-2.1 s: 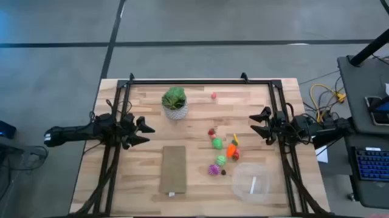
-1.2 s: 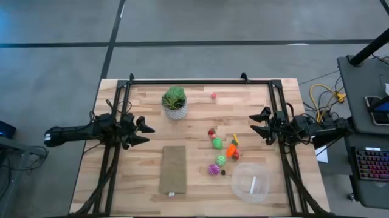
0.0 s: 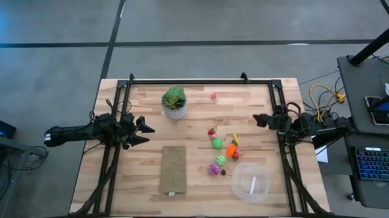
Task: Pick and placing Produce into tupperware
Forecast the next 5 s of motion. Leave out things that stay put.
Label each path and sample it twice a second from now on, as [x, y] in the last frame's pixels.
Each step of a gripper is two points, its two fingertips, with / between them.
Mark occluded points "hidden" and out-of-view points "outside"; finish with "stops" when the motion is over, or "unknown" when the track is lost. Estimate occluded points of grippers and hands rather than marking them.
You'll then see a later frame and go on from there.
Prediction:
robot's right gripper: [260, 115]/[253, 114] [258, 103]/[255, 101] [245, 94]/[253, 93] [228, 98]/[236, 92] [218, 97]/[222, 90] [214, 98]/[219, 91] [214, 98]/[218, 92] [213, 100]/[218, 94] [211, 98]/[215, 93] stops

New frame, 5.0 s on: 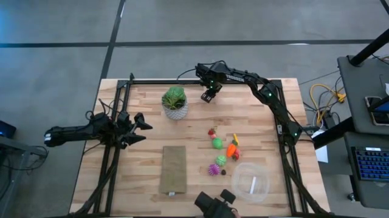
robot's left gripper: [152, 128]/[147, 137] [152, 128]/[147, 137] [152, 128]/[147, 137] [152, 128]/[147, 137] [152, 128]/[147, 137] [152, 128]/[147, 137] [152, 128]/[147, 138] [152, 128]/[147, 138] [155, 133]/[150, 141] [158, 132]/[155, 143] [159, 135]/[156, 145]
robot's right gripper: [212, 97]/[214, 94] [218, 103]/[220, 100] [247, 140]/[250, 137] [251, 171]/[255, 169] [242, 177]/[248, 174] [239, 162]/[248, 156] [219, 136]/[226, 129] [209, 133]/[214, 125] stops

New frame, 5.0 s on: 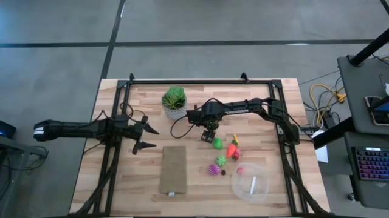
robot's right gripper: [211, 134]/[214, 126] [210, 134]/[213, 125] [210, 134]/[213, 126] [211, 132]/[212, 123] [212, 136]/[212, 126] [211, 134]/[212, 127] [212, 134]/[212, 128] [211, 133]/[212, 128] [232, 136]/[235, 131] [245, 169]/[250, 166] [249, 178]/[256, 174]

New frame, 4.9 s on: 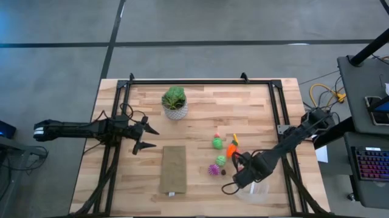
robot's right gripper: [249, 178]/[255, 175] [239, 178]/[249, 170] [224, 174]/[227, 164] [224, 176]/[227, 166] [222, 176]/[225, 166] [223, 179]/[225, 169] [223, 177]/[226, 170] [221, 174]/[225, 166] [222, 171]/[224, 167] [225, 172]/[227, 168] [227, 172]/[228, 168]

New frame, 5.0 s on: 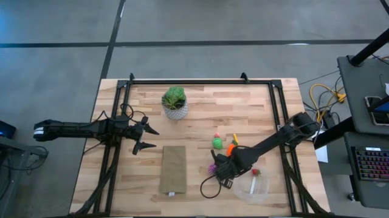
robot's right gripper: [227, 172]/[228, 168] [243, 168]/[246, 165] [248, 170]/[252, 167] [233, 168]/[240, 161] [219, 171]/[225, 162] [214, 181]/[220, 168] [212, 177]/[219, 166] [208, 175]/[217, 168] [212, 174]/[222, 167] [212, 175]/[222, 167] [209, 172]/[220, 164]

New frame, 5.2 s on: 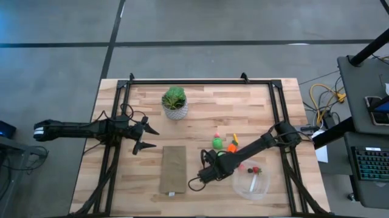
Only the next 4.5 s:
robot's right gripper: [210, 171]/[221, 163] [212, 171]/[220, 165] [220, 171]/[228, 165] [246, 179]/[255, 173] [256, 186]/[264, 179] [253, 184]/[264, 175] [238, 174]/[248, 164] [215, 160]/[225, 149] [215, 163]/[224, 152] [214, 163]/[221, 154]

